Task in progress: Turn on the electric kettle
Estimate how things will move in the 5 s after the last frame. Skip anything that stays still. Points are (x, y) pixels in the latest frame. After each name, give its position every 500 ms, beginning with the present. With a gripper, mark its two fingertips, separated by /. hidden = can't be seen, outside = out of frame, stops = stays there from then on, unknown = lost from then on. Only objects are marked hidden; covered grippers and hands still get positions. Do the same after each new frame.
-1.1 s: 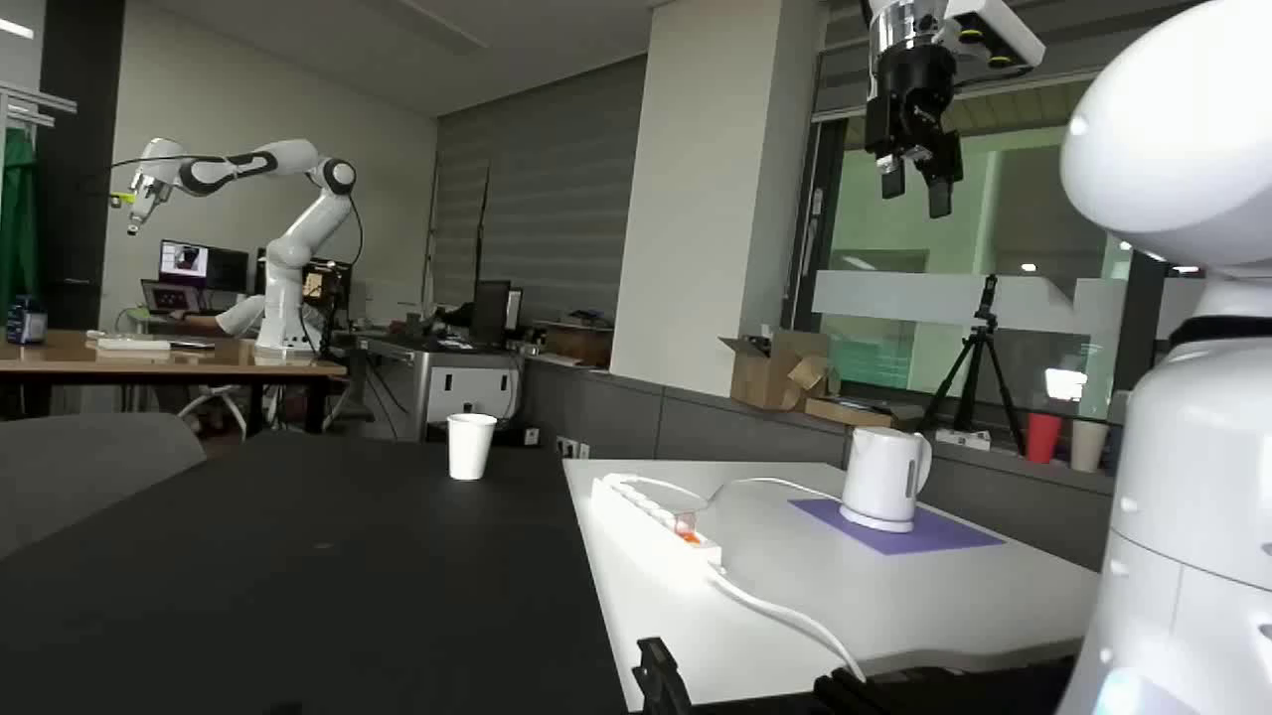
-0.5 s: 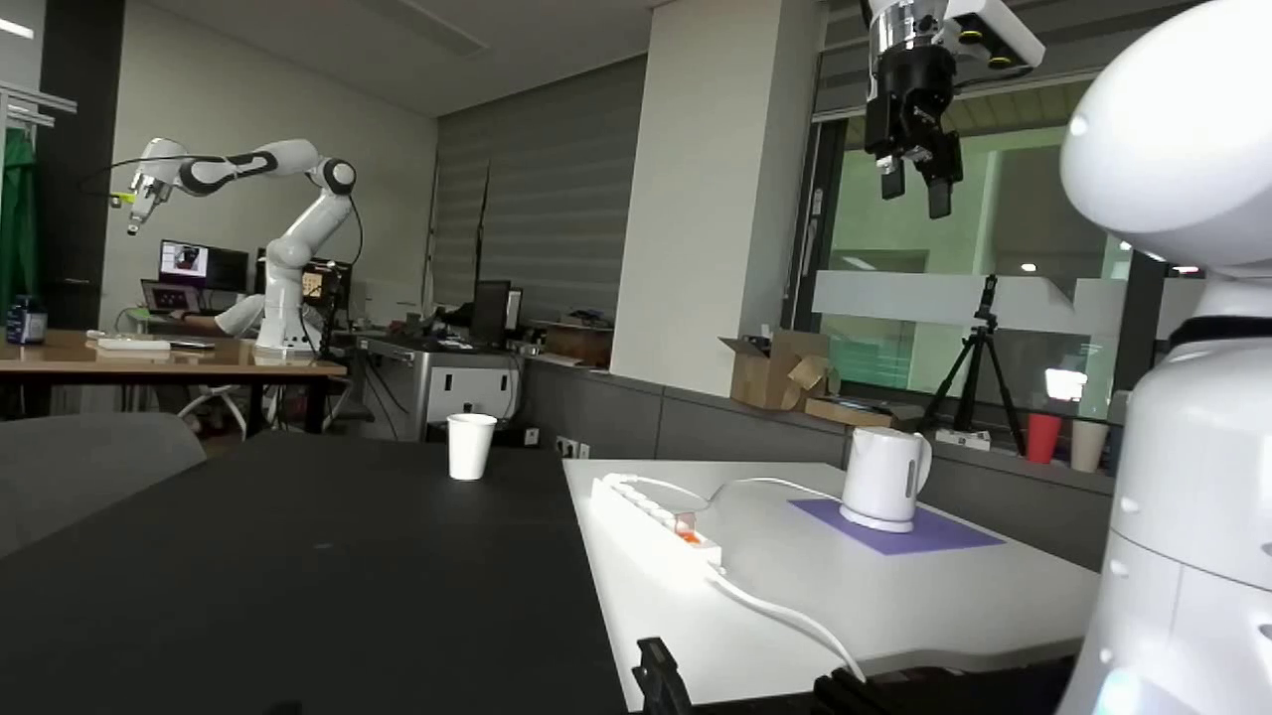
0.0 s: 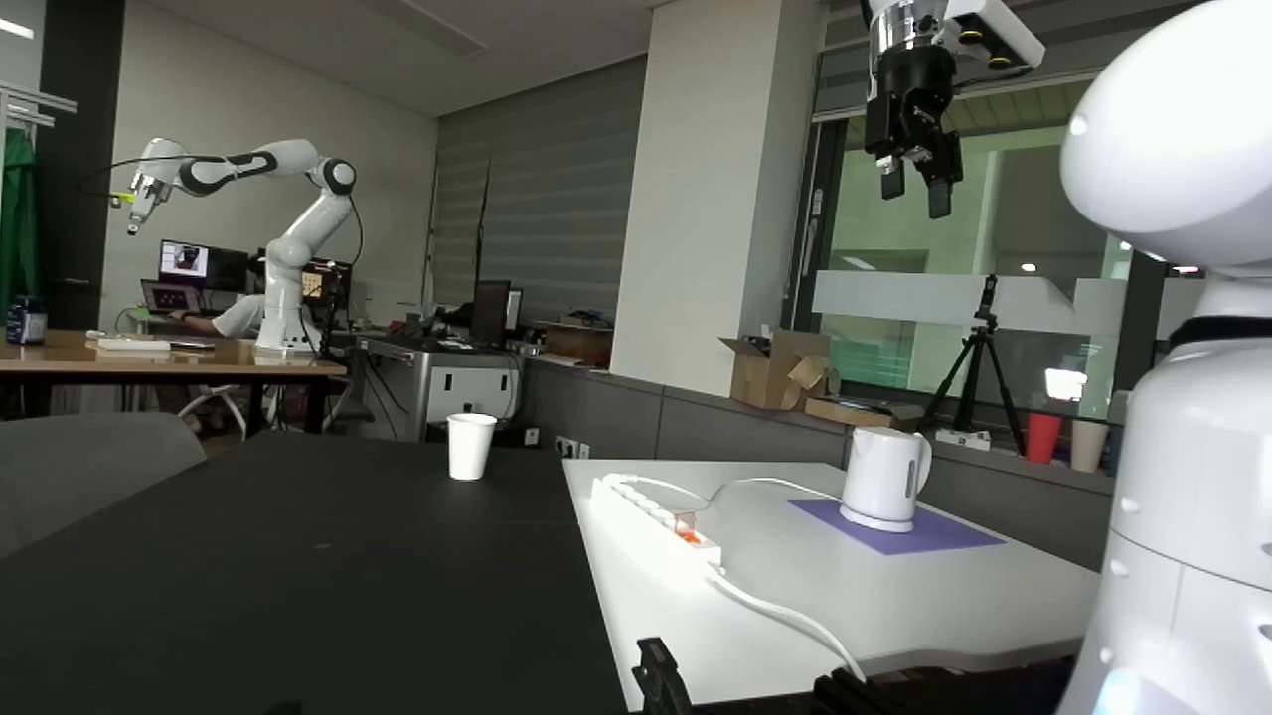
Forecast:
gripper: (936, 216)/(894, 198) (936, 216)/(894, 198) (924, 223)/(883, 207) (922, 252)/(880, 250) (1005, 288)/(955, 292) (1070, 300)/(1015, 304) (1075, 300)/(1019, 303) (1073, 301)/(1018, 304) (1072, 302)/(1017, 304) (1035, 313)/(983, 313) (985, 357)/(955, 355)

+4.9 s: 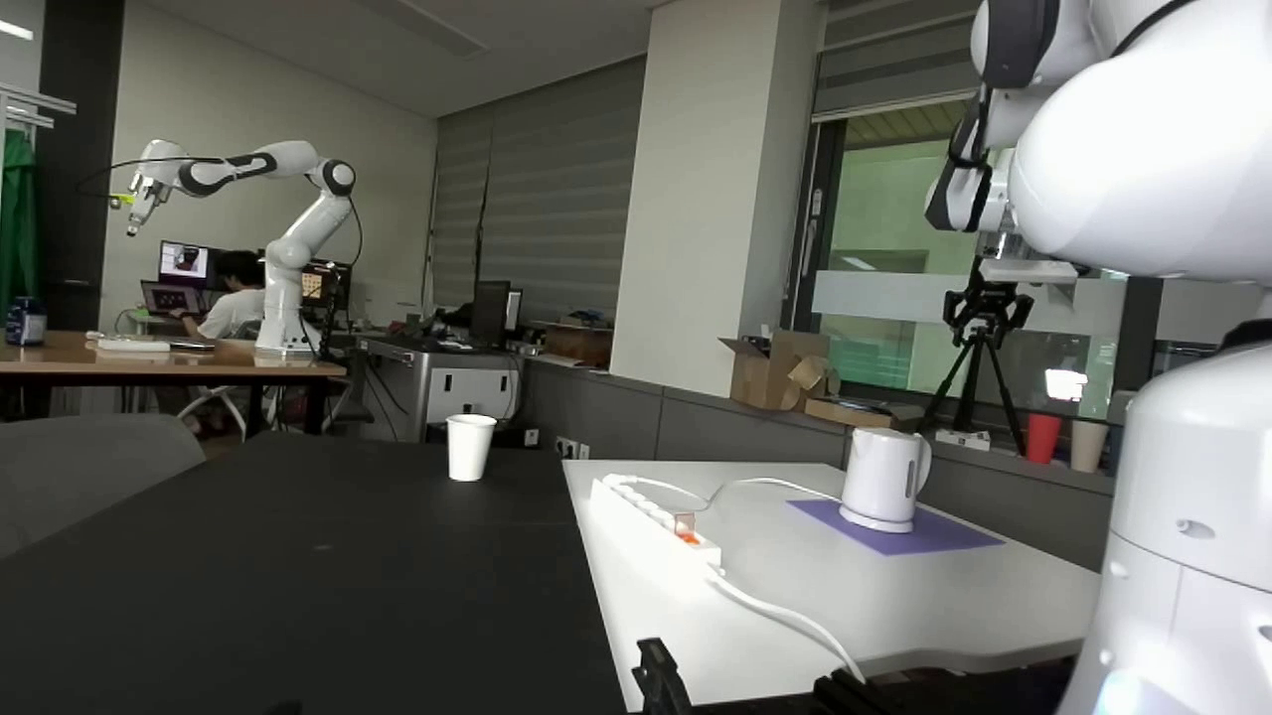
gripper: (996, 345)/(959, 344) (962, 378)/(951, 377) (945, 404)/(945, 404) (949, 419)/(949, 419) (940, 429)/(940, 429) (932, 433)/(932, 433) (926, 429)/(926, 428) (925, 430)/(924, 429) (921, 432)/(921, 432) stops

